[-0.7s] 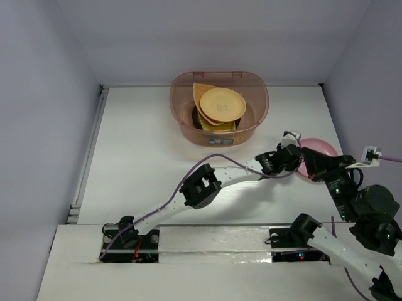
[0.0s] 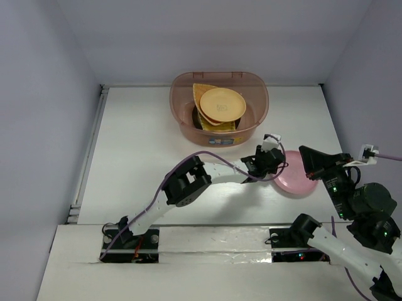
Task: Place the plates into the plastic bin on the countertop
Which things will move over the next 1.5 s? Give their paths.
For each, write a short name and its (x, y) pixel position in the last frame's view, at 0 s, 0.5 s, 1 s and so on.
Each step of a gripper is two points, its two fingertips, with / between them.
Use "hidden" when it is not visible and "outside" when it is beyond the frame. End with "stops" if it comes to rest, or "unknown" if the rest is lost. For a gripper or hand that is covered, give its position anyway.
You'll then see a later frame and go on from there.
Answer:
pink plate: (295, 172) (296, 172) (286, 132) (219, 85)
robot's left gripper: (265, 162)/(272, 164) (274, 163)/(274, 163) (260, 121)/(260, 121) (195, 85)/(195, 85)
robot's right gripper: (300, 144)/(300, 144) (297, 144)/(297, 144) (312, 146)/(313, 146) (292, 144)/(292, 144)

